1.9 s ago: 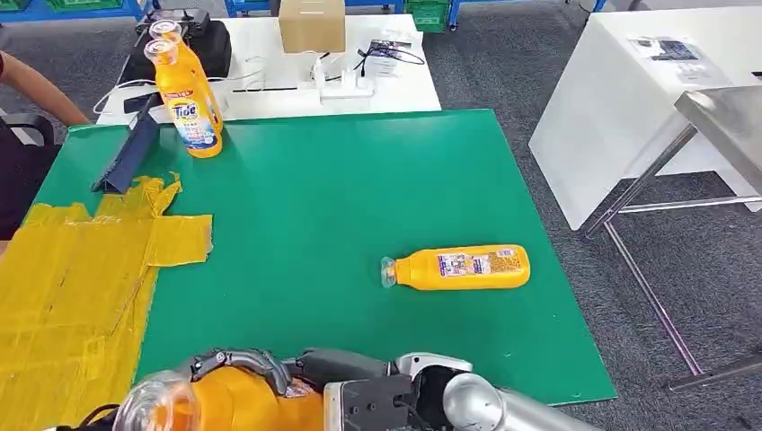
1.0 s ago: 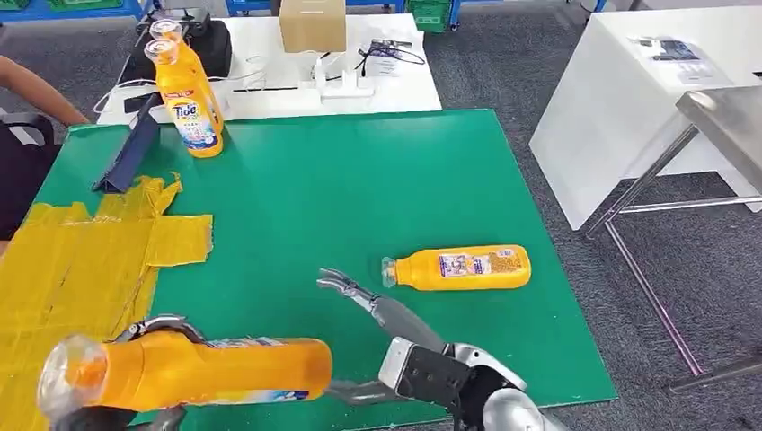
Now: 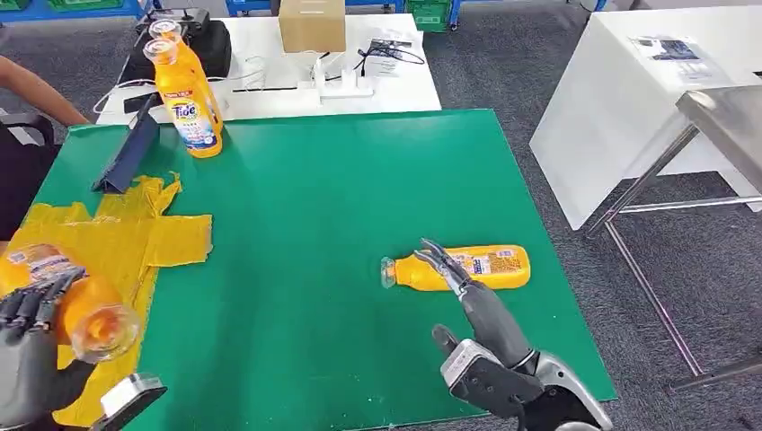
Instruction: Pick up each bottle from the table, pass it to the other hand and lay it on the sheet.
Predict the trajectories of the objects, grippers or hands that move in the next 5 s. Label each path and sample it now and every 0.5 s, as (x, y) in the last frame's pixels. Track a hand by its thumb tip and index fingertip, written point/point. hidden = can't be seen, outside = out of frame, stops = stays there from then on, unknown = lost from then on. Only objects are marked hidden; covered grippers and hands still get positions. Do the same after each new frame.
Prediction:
orange detergent bottle: (62, 298) (104, 316) (134, 321) (141, 311) (143, 298) (145, 265) (145, 273) hidden (2, 224) (148, 151) (187, 130)
left robot hand: (95, 355)/(81, 273) (140, 350)/(141, 292) (174, 341)/(185, 298) (187, 330)/(199, 284) (186, 316)/(181, 256) (187, 295)/(126, 226) (113, 282)/(102, 211) (96, 269)/(92, 196) (93, 260)/(93, 186) (99, 247)/(102, 174) (108, 232)/(116, 163)
right robot hand: (436, 330)/(414, 251) (439, 334)/(443, 245) (451, 325)/(467, 233) (460, 308)/(473, 221) (462, 319)/(474, 235) (466, 339)/(477, 256) (468, 318)/(488, 235) (471, 299)/(489, 236) (473, 292)/(489, 239) (476, 288)/(490, 235) (474, 291)/(483, 244)
human hand: outside outside outside (55, 232)/(45, 254) (76, 255)/(76, 273) (119, 226)/(132, 225) (195, 243)/(200, 274) outside outside (179, 98)/(194, 116) (183, 96)/(198, 115)

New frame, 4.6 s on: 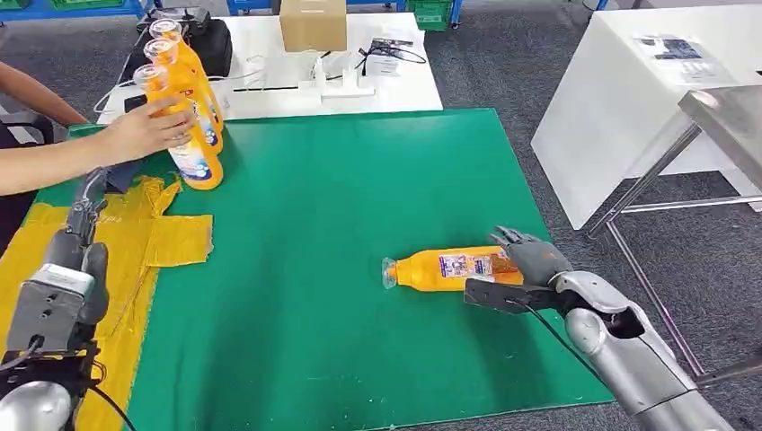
orange detergent bottle: (460, 268) (452, 272) (444, 277) (435, 223) (418, 183) (382, 196) (333, 225) (284, 254) (249, 280) (234, 303) (233, 308)
left robot hand: (100, 244)/(104, 171) (110, 229)/(119, 161) (121, 214)/(135, 150) (131, 254)/(152, 201) (143, 288)/(164, 241) (160, 295)/(173, 244) (182, 307)/(185, 247) (204, 318)/(197, 250) (220, 326)/(215, 250) (228, 327)/(242, 245) (239, 340)/(256, 260)
right robot hand: (476, 287)/(491, 235) (473, 292)/(481, 246) (470, 297)/(471, 258) (444, 275)/(465, 230) (412, 265)/(452, 209) (381, 284)/(421, 218) (353, 307)/(377, 235) (326, 329)/(333, 251) (303, 352)/(301, 270) (287, 373)/(286, 292) (284, 379)/(285, 298)
human hand: (179, 98)/(194, 116) (184, 96)/(198, 114) (189, 94)/(203, 113) (172, 95)/(195, 112) (106, 139)/(121, 158) (29, 204)/(20, 226) outside outside outside outside outside

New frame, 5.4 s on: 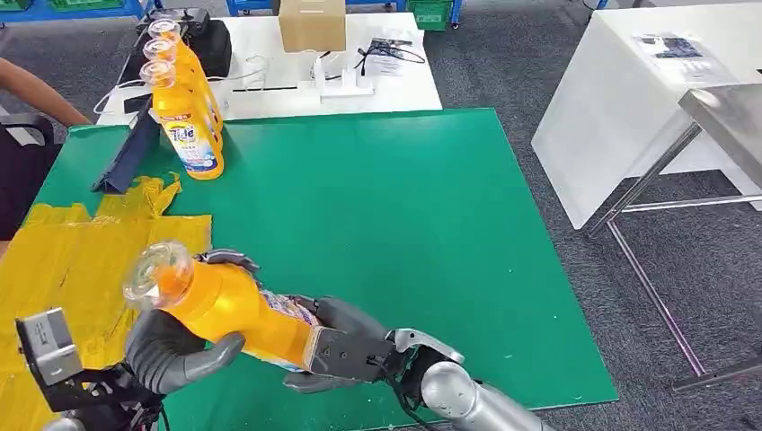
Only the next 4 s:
orange detergent bottle: (232, 310) (215, 299) (166, 289) (96, 294) (76, 317) (69, 332) (70, 348) (80, 354) (88, 339)
left robot hand: (242, 338)/(258, 269) (237, 326)/(237, 257) (205, 320)/(205, 255) (150, 330)/(167, 276) (127, 349)/(151, 301) (116, 364)/(147, 317) (115, 379)/(150, 331) (138, 384)/(164, 327) (172, 374)/(178, 303)
right robot hand: (283, 380)/(283, 298) (299, 362)/(298, 272) (351, 327)/(337, 242) (426, 283)/(391, 215) (439, 266)/(397, 206) (430, 256)/(388, 200) (420, 249)/(379, 196) (413, 250)/(372, 200) (414, 258)/(374, 208)

